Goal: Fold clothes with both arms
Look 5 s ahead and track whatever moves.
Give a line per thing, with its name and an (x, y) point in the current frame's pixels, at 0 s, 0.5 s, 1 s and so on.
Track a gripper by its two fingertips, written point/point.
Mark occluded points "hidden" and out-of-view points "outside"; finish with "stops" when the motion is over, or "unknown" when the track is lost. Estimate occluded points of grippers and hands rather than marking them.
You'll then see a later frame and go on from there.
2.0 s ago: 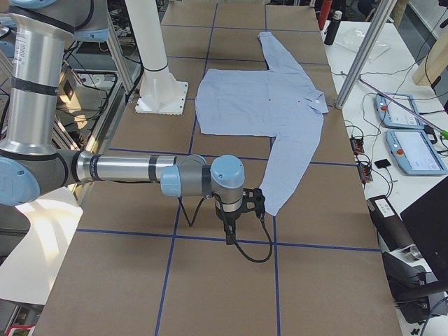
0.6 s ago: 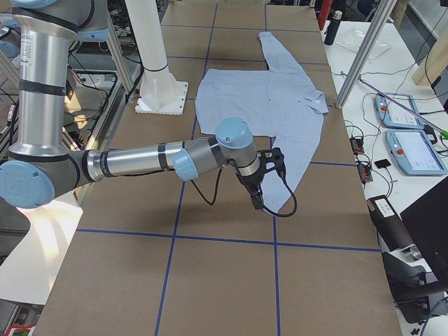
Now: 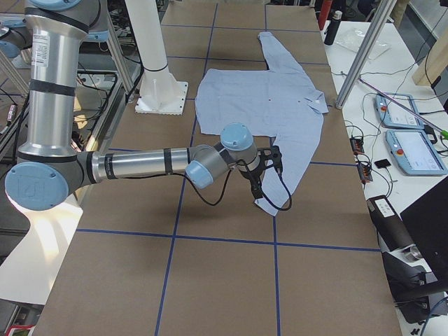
light blue long-sleeved shirt: (269, 112) (269, 112) (269, 112) (269, 112) (269, 111) (269, 110) (268, 109) (266, 104) (263, 100) stops
robot's right gripper: (258, 173)/(261, 195) (262, 181)/(263, 201) (260, 186)/(260, 205) (259, 193)/(259, 209) (260, 198)/(259, 205) (261, 197)/(261, 197) (275, 171)/(275, 171) (287, 122)/(287, 122) (289, 81)/(289, 81) (285, 68)/(285, 68) (276, 67)/(276, 68)

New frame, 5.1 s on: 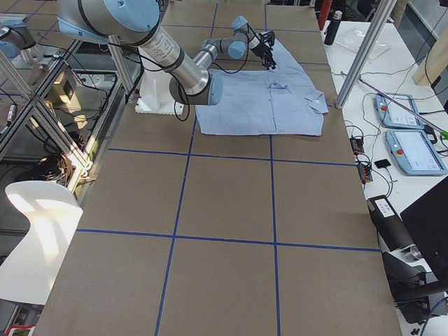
robot's left gripper: outside outside outside (264, 4)/(257, 9) (262, 16)/(258, 22) (259, 24)/(257, 28) (260, 30)/(259, 33) (262, 33)/(261, 36) (261, 35)/(261, 37) (261, 37)/(261, 37) (264, 37)/(264, 37)
robot's right gripper: (275, 66)/(275, 68) (275, 56)/(274, 65) (283, 71)/(282, 82) (281, 95)/(284, 109) (272, 129)/(279, 146) (267, 141)/(275, 160) stops

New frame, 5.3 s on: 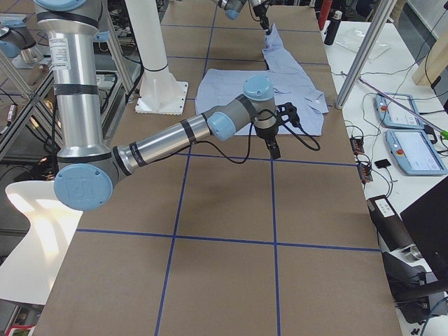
robot's left gripper: (269, 36)/(269, 36) (281, 45)/(281, 46) (280, 63)/(280, 63) (281, 80)/(281, 80) (273, 93)/(273, 93) (266, 103)/(266, 103) (264, 101)/(262, 109) (260, 89)/(256, 98) (251, 69)/(246, 76) (241, 52)/(236, 58) (229, 55)/(226, 60)
robot's right gripper: (267, 139)/(275, 158) (267, 139)/(275, 158) (267, 139)/(275, 158) (267, 140)/(275, 158) (267, 140)/(275, 159) (267, 141)/(275, 159) (268, 139)/(275, 158) (268, 124)/(272, 143) (251, 107)/(252, 124) (228, 108)/(226, 124) (219, 115)/(216, 130)

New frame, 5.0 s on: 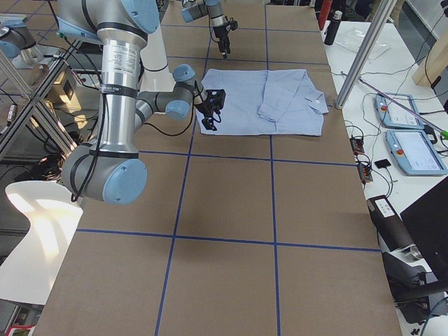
robot's left gripper: (230, 54)/(226, 59) (220, 61)/(218, 67) (216, 66)/(215, 70) (214, 69)/(214, 72) (213, 69)/(213, 72) stops

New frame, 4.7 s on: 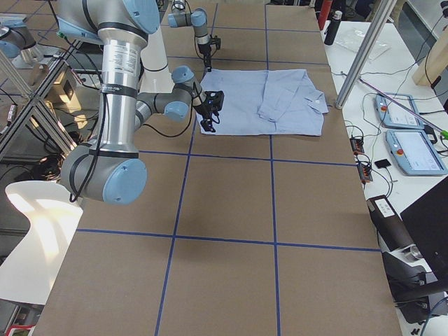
robot's right gripper: (218, 117)/(214, 132) (218, 117)/(214, 132) (215, 117)/(212, 132) (211, 123)/(205, 136) (209, 124)/(206, 132) (209, 127)/(206, 134) (208, 130)/(205, 135) (207, 131)/(205, 135) (206, 131)/(204, 135) (205, 131)/(203, 135) (204, 126)/(204, 126)

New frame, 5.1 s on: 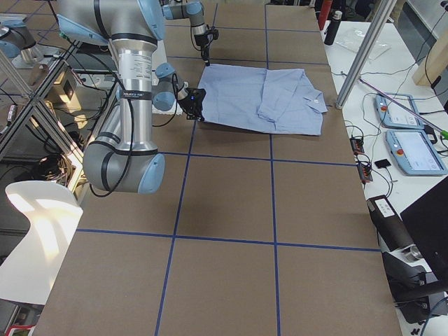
light blue long-sleeved shirt: (260, 99) (254, 97) (247, 94) (249, 95) (253, 98) (255, 99) stops
robot's left gripper: (208, 66)/(208, 67) (196, 39)/(196, 39) (210, 37)/(210, 37) (241, 45)/(241, 45) (254, 51)/(254, 52) (262, 61)/(261, 61) (265, 62)/(265, 62) (270, 62)/(270, 63) (274, 59)/(272, 62) (266, 51)/(262, 58) (246, 58)/(242, 63)
robot's right gripper: (203, 120)/(203, 120) (194, 93)/(193, 93) (206, 84)/(206, 84) (236, 93)/(236, 93) (261, 102)/(261, 103) (271, 107)/(271, 107) (277, 112)/(277, 113) (279, 121)/(279, 121) (278, 118)/(277, 125) (278, 107)/(276, 121) (278, 107)/(276, 120)

